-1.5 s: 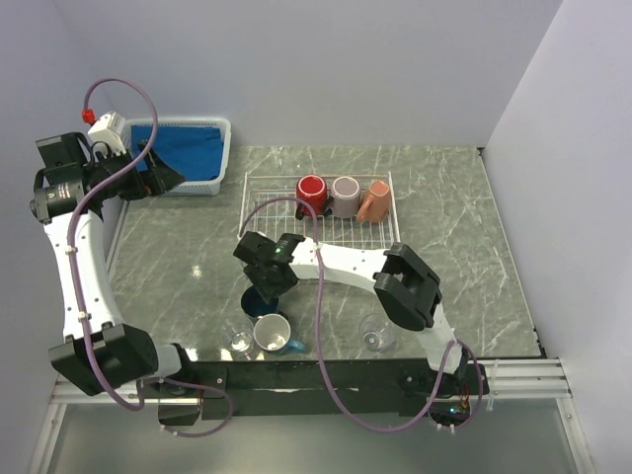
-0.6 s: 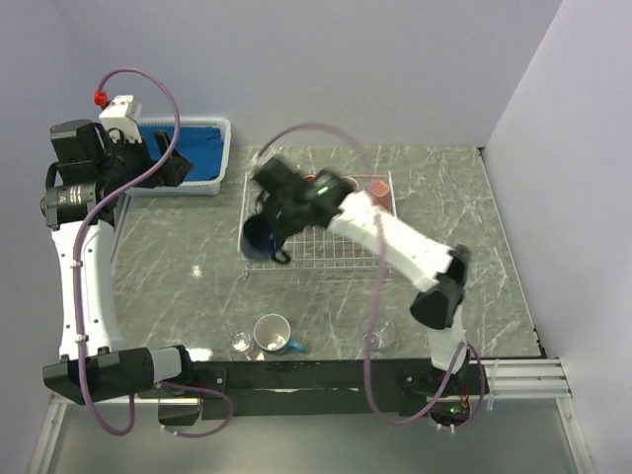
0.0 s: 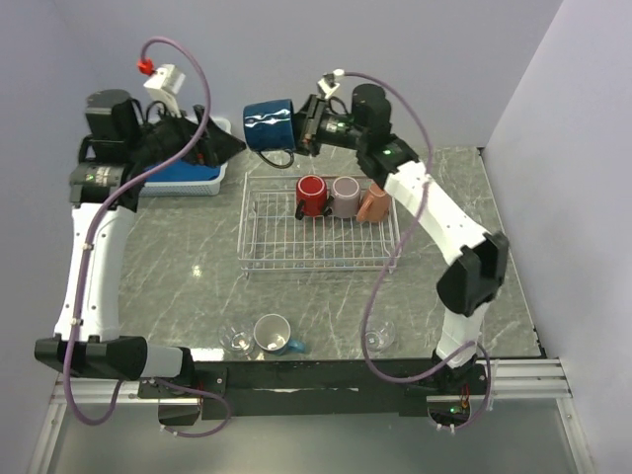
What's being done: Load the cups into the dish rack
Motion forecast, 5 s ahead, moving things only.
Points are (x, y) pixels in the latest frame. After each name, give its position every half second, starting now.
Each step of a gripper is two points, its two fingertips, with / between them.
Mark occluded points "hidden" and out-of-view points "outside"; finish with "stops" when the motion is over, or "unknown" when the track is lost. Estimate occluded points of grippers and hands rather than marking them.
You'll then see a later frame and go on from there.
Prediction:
dark blue mug: (270, 128) (265, 122) (261, 115) (262, 108) (263, 105) (268, 115) (252, 113) (241, 135) (278, 182) (277, 191) (278, 196)
robot's left gripper: (219, 136)/(244, 143) (251, 144)/(272, 146) (267, 144)/(279, 137) (275, 140)/(277, 135) (275, 137)/(275, 135) (272, 149)/(273, 147) (255, 144)/(257, 142) (243, 159)/(246, 159) (269, 208)/(272, 209) (264, 212)/(267, 213) (267, 219)/(270, 220)
robot's right gripper: (266, 137)/(267, 139) (253, 128)/(254, 130) (248, 126)/(248, 129) (247, 115)/(247, 118) (248, 114)/(247, 116) (250, 127)/(249, 130) (267, 139)/(268, 152) (296, 156)/(301, 172) (362, 165)/(368, 174) (364, 179)/(372, 191) (367, 178)/(374, 190)

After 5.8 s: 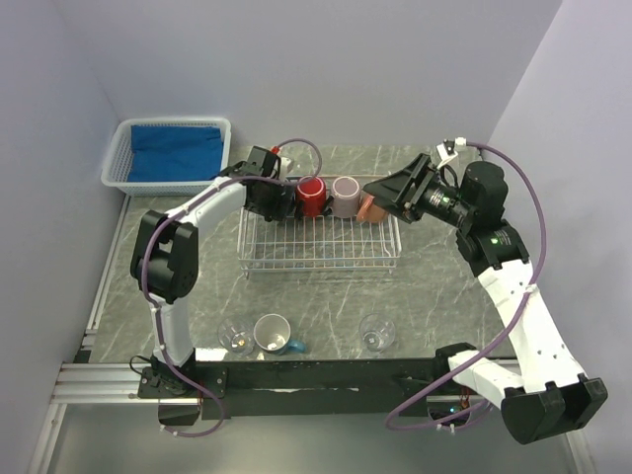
light blue flower mug: (275, 334) (275, 334) (275, 334) (275, 334) (275, 334) (272, 333) (270, 332) (285, 273) (305, 154) (290, 130) (288, 120)
robot's left gripper: (261, 212)/(284, 220) (228, 108)/(262, 119) (187, 146)/(220, 150) (181, 143)/(214, 145) (172, 158)/(207, 161) (170, 172)/(206, 175) (172, 175)/(207, 178) (178, 155)/(212, 157) (244, 144)/(264, 140) (252, 143)/(269, 138) (268, 145)/(280, 138)
robot's right gripper: (366, 186)/(374, 198) (314, 252)/(340, 250) (282, 282)/(306, 265) (282, 306)/(303, 284) (275, 336)/(293, 312) (277, 340)/(292, 318) (279, 321)/(280, 320) (287, 269)/(289, 268) (306, 154)/(307, 155) (295, 130)/(296, 132) (291, 123)/(291, 125)

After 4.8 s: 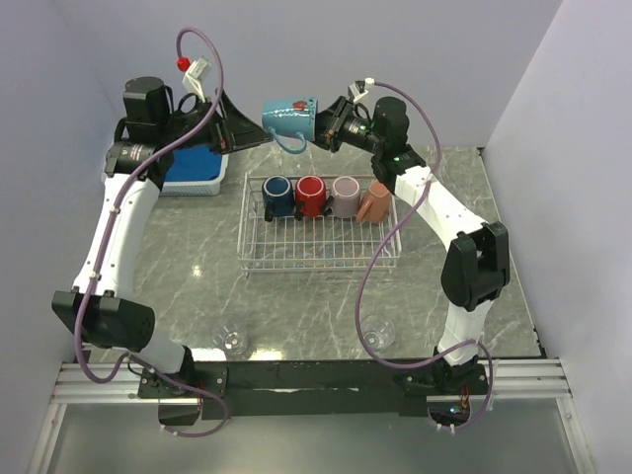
light blue flower mug: (289, 120) (285, 118) (288, 113) (290, 107) (278, 99) (266, 100) (334, 181) (356, 212) (357, 225) (366, 232) (369, 235)
robot's left gripper: (259, 141)/(272, 136) (286, 144)/(298, 133) (292, 137)/(298, 126) (300, 126)/(301, 122) (286, 134)/(287, 130) (267, 119)/(269, 118) (320, 196)/(324, 198) (339, 221)/(341, 225) (341, 227)/(343, 231) (344, 240)/(346, 244) (353, 246)/(355, 250)
robot's right gripper: (292, 127)/(292, 128) (284, 123)/(284, 125) (286, 122)/(286, 123) (286, 111)/(286, 113) (287, 128)/(290, 138) (348, 154)/(353, 167) (406, 140)/(410, 157) (408, 163)/(417, 182) (407, 168)/(417, 187) (411, 168)/(422, 187) (412, 169)/(423, 188)

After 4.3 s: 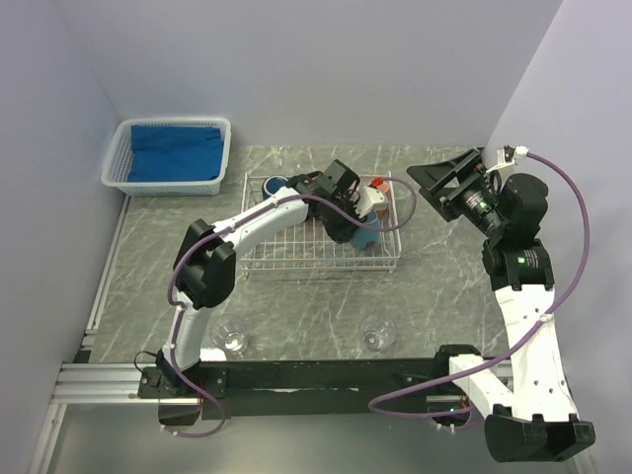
clear drinking glass: (376, 333) (376, 333) (376, 333) (376, 333) (376, 333) (376, 333) (376, 333) (376, 333) (378, 333) (370, 323) (347, 221)
robot's left gripper: (346, 236)/(348, 240) (349, 244)/(351, 248) (355, 245)/(357, 249) (346, 231)/(359, 255) (336, 208)/(349, 235) (249, 156)/(273, 178) (250, 177)/(273, 195) (248, 176)/(272, 193) (247, 173)/(272, 190) (245, 162)/(271, 179) (247, 132)/(269, 140)
robot's right gripper: (411, 168)/(422, 187) (411, 169)/(422, 188) (412, 172)/(422, 191) (411, 172)/(422, 191) (412, 192)/(430, 211) (365, 292)/(396, 297) (357, 319)/(387, 317) (345, 334)/(371, 327) (357, 344)/(374, 339) (358, 328)/(360, 327) (340, 190)/(342, 191)

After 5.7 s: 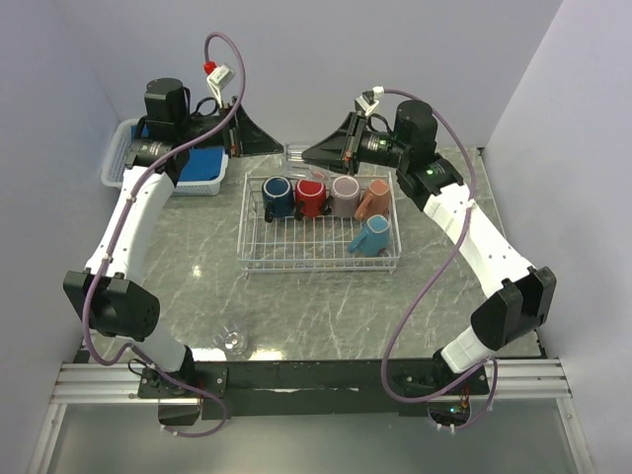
clear drinking glass: (309, 163) (301, 150) (291, 152) (289, 152) (284, 154) (329, 213) (332, 226) (332, 226) (332, 226) (332, 226) hidden
robot's left gripper: (276, 149)/(283, 148) (288, 157)/(294, 156) (291, 157)/(295, 156) (289, 157)/(293, 156) (273, 157)/(286, 161) (314, 206)/(327, 224) (312, 226)/(322, 246) (323, 219)/(333, 241) (318, 221)/(330, 249) (306, 183)/(322, 210) (173, 177)/(206, 186)
robot's right gripper: (303, 155)/(304, 157) (295, 145)/(295, 146) (287, 145)/(286, 147) (285, 143)/(285, 152) (339, 153)/(343, 170) (386, 184)/(392, 198) (388, 198)/(394, 211) (389, 201)/(395, 213) (389, 201)/(395, 214) (384, 207)/(396, 222) (286, 257)/(312, 254)

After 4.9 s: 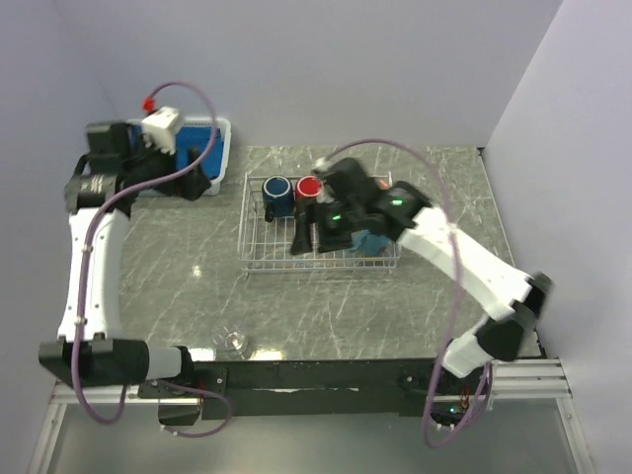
clear drinking glass: (231, 336) (231, 336) (231, 336) (231, 336) (230, 336) (229, 336) (256, 306) (291, 222) (287, 186) (279, 177) (281, 156)
robot's left gripper: (179, 171)/(211, 182) (167, 215)/(200, 219) (171, 215)/(203, 219) (174, 212)/(205, 216) (175, 211)/(206, 215) (173, 204)/(204, 210) (172, 170)/(202, 176) (215, 177)/(225, 172) (261, 160)/(265, 154) (268, 163)/(270, 158) (274, 170)/(276, 164)
robot's right gripper: (292, 253)/(317, 251) (254, 314)/(278, 300) (225, 339)/(248, 324) (238, 336)/(260, 323) (237, 333)/(255, 324) (247, 332)/(247, 332) (271, 303)/(272, 303) (303, 229)/(304, 230) (295, 193)/(296, 194) (287, 186)/(287, 187) (281, 168)/(281, 169)

